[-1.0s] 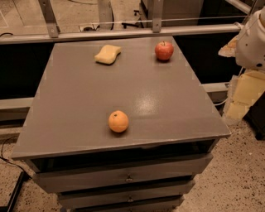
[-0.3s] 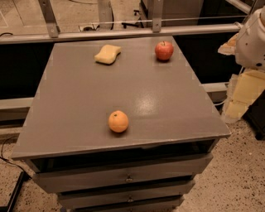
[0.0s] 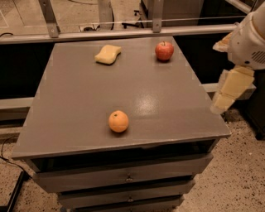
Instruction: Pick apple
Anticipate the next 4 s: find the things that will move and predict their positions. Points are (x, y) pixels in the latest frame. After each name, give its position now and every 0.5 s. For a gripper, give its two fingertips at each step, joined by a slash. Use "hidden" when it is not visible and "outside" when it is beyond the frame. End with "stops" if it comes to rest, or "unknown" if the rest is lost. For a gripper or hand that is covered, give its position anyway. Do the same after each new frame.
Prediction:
red apple: (164, 51) (164, 51) (164, 51) (164, 51) (164, 51) (164, 51) (164, 49) (163, 47) (163, 44)
robot gripper: (215, 110)/(214, 47) (194, 90)/(202, 38) (179, 75)/(193, 31) (168, 64)/(185, 28) (161, 61)/(179, 32) (154, 58)/(173, 36) (152, 55)/(169, 37) (153, 51)/(165, 36) (154, 47)/(162, 34)

